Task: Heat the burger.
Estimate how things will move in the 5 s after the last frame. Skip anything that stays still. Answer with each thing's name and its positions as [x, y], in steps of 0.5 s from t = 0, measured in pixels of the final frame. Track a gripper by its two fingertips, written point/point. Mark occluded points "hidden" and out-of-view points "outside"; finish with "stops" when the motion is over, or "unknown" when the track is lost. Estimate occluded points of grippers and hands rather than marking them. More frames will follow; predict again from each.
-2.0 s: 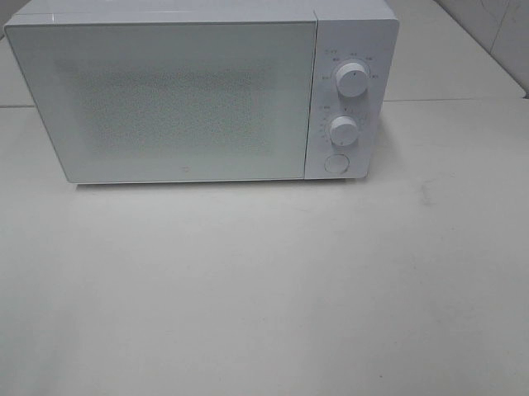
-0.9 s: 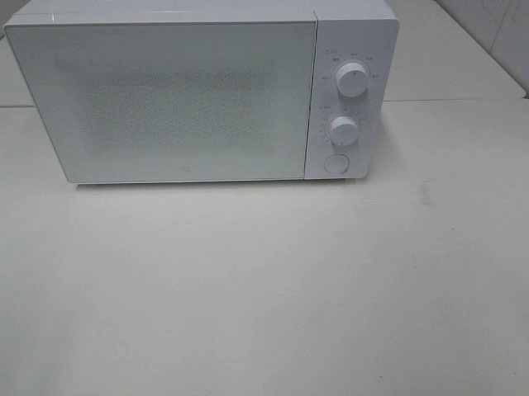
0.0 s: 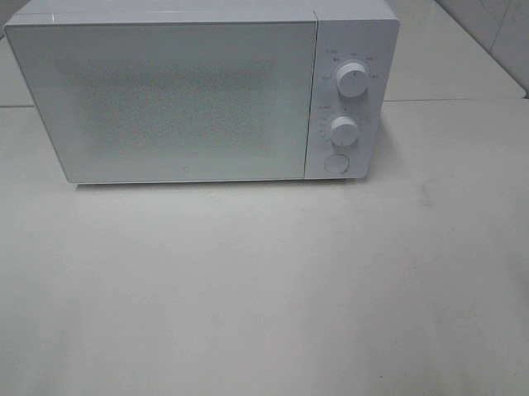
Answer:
right gripper: outside outside [500, 117]/[505, 110] [500, 132]/[506, 124] [470, 139]/[477, 132] [422, 158]/[428, 152] [375, 156]/[380, 150] [352, 159]/[356, 155] [361, 177]/[364, 174] [357, 189]/[358, 186] [341, 177]/[343, 173]

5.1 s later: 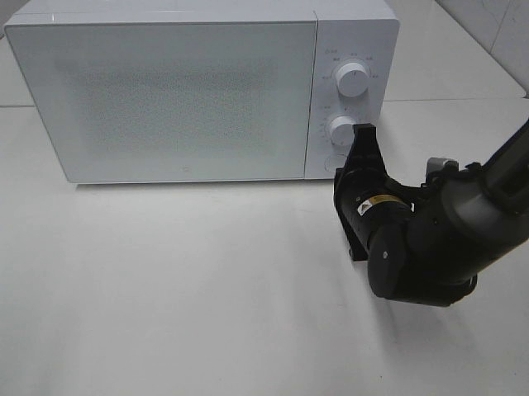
white microwave door: [171, 102] [171, 102] [171, 102] [168, 109] [156, 140] [106, 176] [64, 194] [51, 201] stops
right gripper: [338, 175]/[340, 171] [330, 168]/[331, 165] [333, 163]/[335, 160] [332, 163]/[334, 160] [332, 162]/[334, 159] [332, 162]/[334, 158] [330, 163]/[332, 160] [331, 174]/[332, 170] [318, 183]/[321, 179] [305, 191]/[309, 187] [303, 191]/[308, 187]

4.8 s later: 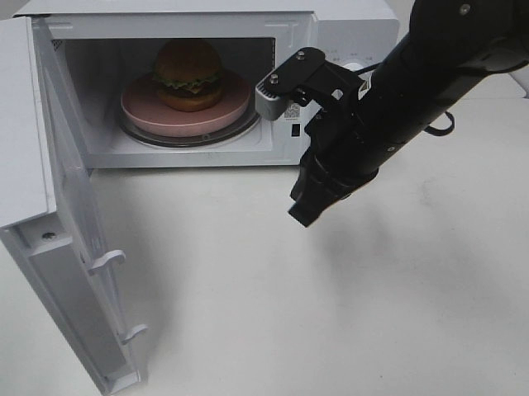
pink plate: [185, 103] [185, 103] [185, 103] [185, 103] [185, 103] [185, 103] [185, 103] [185, 103] [188, 103] [189, 109] [190, 117]
right gripper: [298, 196]/[303, 192] [311, 183]/[316, 179] [310, 178]/[316, 169] [274, 183]/[283, 156] [248, 173]/[253, 132] [223, 163]/[223, 108] [209, 151]/[209, 100] [204, 142]/[204, 104] [201, 135]/[201, 121] [206, 140]/[206, 132] [213, 147]/[213, 139]

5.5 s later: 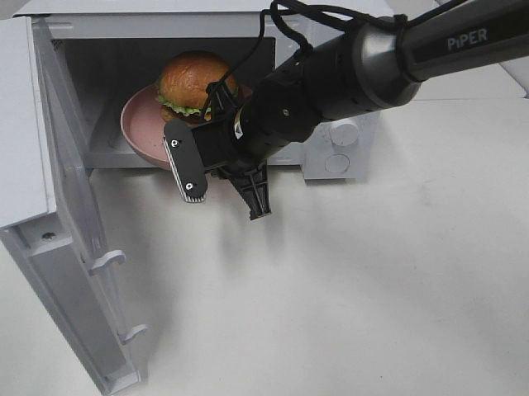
pink plate: [191, 125] [204, 140] [248, 163] [290, 184] [354, 201] [427, 204] [500, 207] [523, 224] [527, 242] [527, 257] [527, 264]
burger with lettuce: [197, 88] [207, 102] [249, 126] [292, 142] [354, 158] [433, 166] [513, 173] hidden [527, 224] [527, 237] [527, 246]
right gripper: [219, 155]/[219, 147] [245, 173]/[245, 164] [298, 197]/[298, 187] [354, 219]/[354, 209] [427, 239]/[427, 228] [473, 253]/[473, 242] [520, 267]/[520, 255] [505, 268]/[507, 257] [479, 266]/[483, 256] [463, 273]/[468, 263] [451, 284]/[473, 264]

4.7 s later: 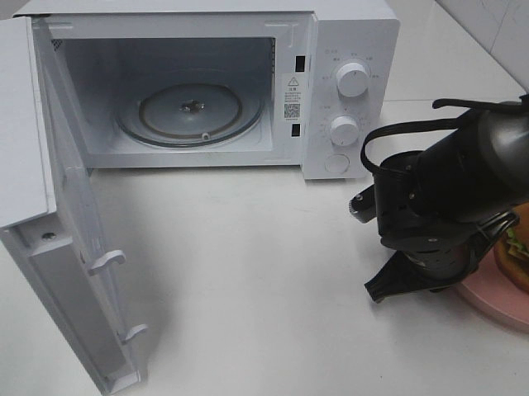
right gripper: [459, 277]/[465, 267] [446, 289]/[479, 262] [442, 272]/[479, 248] [457, 256]/[493, 237] [484, 244]/[512, 231] outside outside outside outside outside outside

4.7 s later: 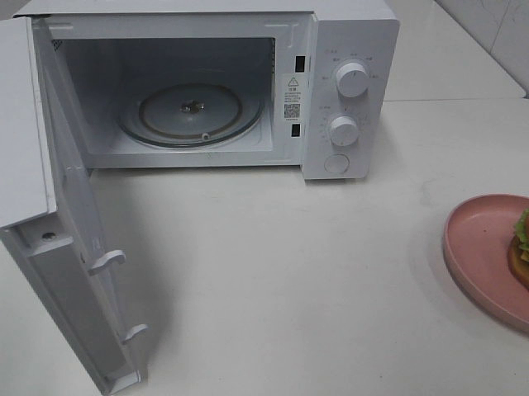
white microwave door: [51, 201] [51, 201] [51, 201] [51, 201] [51, 201] [51, 201] [51, 201] [51, 201] [51, 201] [108, 173] [159, 131]
left gripper: outside outside outside outside outside outside outside outside outside [83, 126]/[87, 134] [125, 113]/[128, 121]

